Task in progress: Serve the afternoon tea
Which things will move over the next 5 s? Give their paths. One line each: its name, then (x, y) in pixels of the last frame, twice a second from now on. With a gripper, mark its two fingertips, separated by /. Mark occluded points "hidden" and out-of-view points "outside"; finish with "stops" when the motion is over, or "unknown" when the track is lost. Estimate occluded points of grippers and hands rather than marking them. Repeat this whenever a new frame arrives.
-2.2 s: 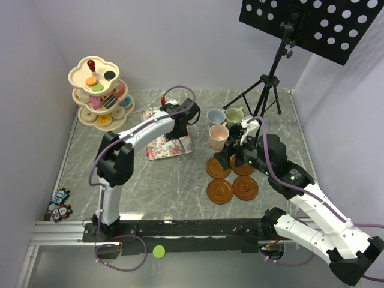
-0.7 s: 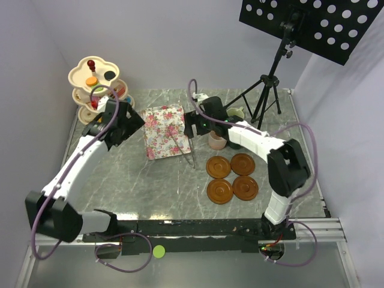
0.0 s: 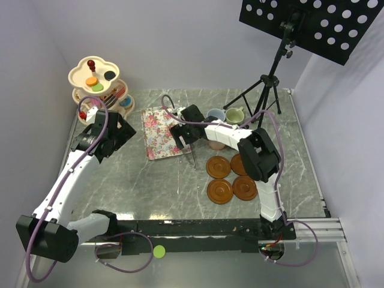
green macaron: (159, 251) (159, 251) (159, 251) (159, 251) (159, 251) (159, 251) (159, 251) (160, 252) (160, 250) (160, 247) (159, 230)
metal tongs: (185, 149) (189, 146) (195, 160) (201, 180) (201, 202) (199, 223) (191, 239) (188, 249) hidden hidden hidden
robot's left gripper: (115, 147)/(131, 132) (113, 147)/(130, 132) (112, 145)/(128, 130) (107, 140)/(125, 125) (110, 144)/(128, 129) (110, 146)/(128, 131) (110, 146)/(128, 131) (109, 146)/(126, 131) (109, 147)/(126, 132) (109, 146)/(126, 131) (106, 135)/(124, 119)
robot's right gripper: (178, 147)/(190, 139) (180, 146)/(189, 140) (182, 136)/(190, 131) (199, 174)/(203, 167) (208, 235)/(209, 223) (201, 244)/(202, 229) (197, 251)/(195, 236) (193, 255)/(191, 239) (193, 255)/(190, 240) (194, 253)/(191, 240) (193, 239)/(192, 228)

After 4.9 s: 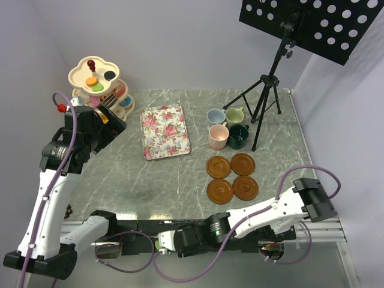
cream three-tier dessert stand: (102, 96) (102, 96) (102, 96) (102, 96) (102, 96) (102, 96) (103, 99) (104, 102) (106, 104) stops
green macaron: (160, 245) (157, 161) (137, 111) (128, 94) (121, 85) (116, 78) (116, 78) (115, 78) (115, 82) (115, 89) (115, 92)
metal tongs: hidden (183, 174) (160, 131) (150, 116) (142, 109) (136, 103) (136, 103) (136, 103) (136, 105) (137, 109) (137, 109)
robot's left gripper: (107, 139)/(125, 124) (91, 113)/(108, 94) (67, 107)/(76, 88) (71, 99)/(79, 82) (73, 96)/(80, 82) (77, 92)/(81, 84) (79, 89)/(81, 85) (82, 94)/(83, 89) (87, 99)/(88, 95) stops
robot's right gripper: (194, 245)/(193, 235) (186, 182)/(190, 174) (158, 133)/(164, 127) (141, 111)/(147, 106) (136, 110)/(142, 105) (133, 107)/(139, 102) (133, 106)/(139, 102) (133, 106)/(139, 102) (132, 108)/(138, 103) (133, 113)/(139, 108) (131, 114)/(140, 107)

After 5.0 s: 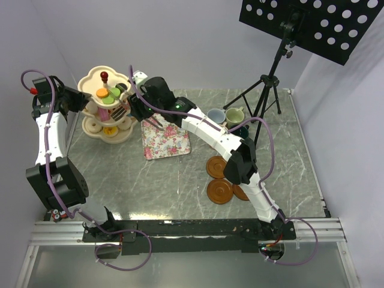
metal tongs: (137, 109) (137, 107) (164, 87) (184, 104) (182, 120) (179, 119) (179, 121) stops
brown wooden saucer: (218, 167) (218, 167) (218, 167) (218, 167) (218, 167) (218, 167) (218, 167) (218, 167) (218, 167) (218, 167) (199, 169)
robot's left gripper: (89, 99)/(90, 95) (88, 99)/(89, 95) (76, 98)/(83, 85) (56, 95)/(69, 76) (46, 90)/(60, 71) (44, 89)/(58, 70) (45, 89)/(60, 70) (73, 85)/(92, 69) (93, 120)/(113, 108) stops
robot's right gripper: (131, 114)/(140, 107) (130, 111)/(139, 104) (159, 92)/(168, 87) (185, 113)/(193, 109) (180, 126)/(186, 121) (174, 123)/(183, 116) (173, 122)/(185, 115) (179, 105)/(194, 98) (201, 163)/(215, 160) (205, 167)/(218, 165) (181, 176)/(191, 172)

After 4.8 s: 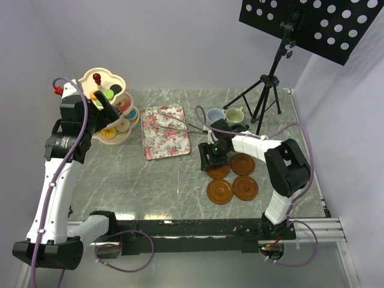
brown wooden saucer: (218, 167) (175, 171) (173, 170) (173, 170) (166, 173) (149, 177) (123, 178) (101, 170) (87, 159) (84, 153) (84, 152)
robot's left gripper: (94, 120)/(115, 109) (94, 119)/(114, 108) (143, 148)/(163, 145) (172, 167)/(190, 171) (176, 170)/(185, 171) (152, 176)/(161, 173) (121, 176)/(129, 169) (97, 169)/(102, 162) (88, 155)/(93, 150) (84, 146)/(91, 139) (79, 148)/(89, 138)
robot's right gripper: (201, 170)/(213, 168) (160, 174)/(169, 168) (209, 126)/(222, 124) (215, 121)/(228, 121) (214, 123)/(227, 122) (214, 124)/(227, 124) (217, 125)/(230, 124) (220, 125)/(234, 123) (222, 125)/(236, 123) (221, 127)/(236, 125) (216, 152)/(229, 150)

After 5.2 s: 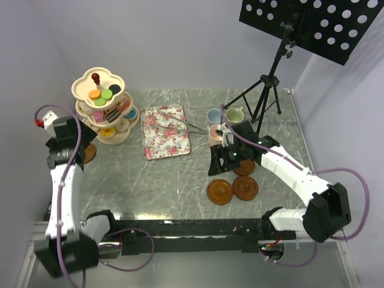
cream three-tier dessert stand: (105, 106) (105, 106) (105, 106) (105, 106) (105, 106) (105, 106) (105, 106) (105, 106) (105, 106) (103, 102) (101, 98)
green macaron: (106, 94) (106, 94) (106, 94) (106, 94) (106, 94) (106, 94) (106, 94) (106, 94) (106, 94) (104, 91) (100, 87)
brown wooden saucer: (220, 191) (220, 192) (199, 186) (171, 177) (165, 175) (160, 173) (157, 172) (154, 172) (132, 173) (114, 165) (111, 155)
robot's left gripper: (74, 148)/(89, 133) (77, 158)/(94, 141) (72, 159)/(91, 142) (70, 155)/(91, 140) (92, 161)/(109, 150) (149, 171)/(166, 168) (163, 167)/(176, 165) (158, 171)/(168, 169) (134, 170)/(142, 166) (117, 162)/(124, 158) (114, 151)/(121, 148)
robot's right gripper: (209, 175)/(220, 171) (208, 203)/(219, 200) (204, 194)/(216, 190) (161, 182)/(172, 178) (163, 151)/(175, 147) (202, 141)/(216, 139) (208, 143)/(222, 141) (207, 143)/(220, 141) (208, 141)/(221, 140) (212, 139)/(225, 138) (216, 142)/(230, 141)

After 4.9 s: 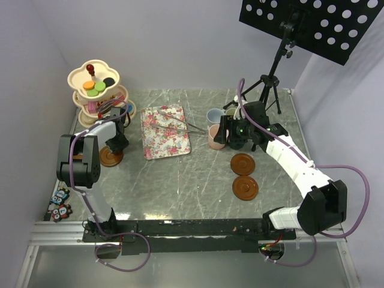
brown wooden saucer: (242, 164) (242, 164) (242, 164) (242, 164) (236, 164) (203, 170) (179, 169) (177, 169) (177, 169) (177, 169) (163, 173)
robot's left gripper: (114, 153)/(121, 150) (115, 147)/(125, 142) (108, 144)/(126, 133) (100, 142)/(119, 130) (96, 140)/(115, 127) (95, 140)/(115, 127) (120, 147)/(140, 140) (170, 161)/(184, 163) (185, 165)/(196, 168) (180, 168)/(192, 171) (172, 170)/(180, 171)
robot's right gripper: (215, 139)/(228, 139) (221, 154)/(235, 153) (220, 164)/(233, 164) (224, 162)/(238, 162) (223, 163)/(236, 162) (184, 174)/(195, 170) (168, 164)/(179, 159) (213, 136)/(227, 136) stops

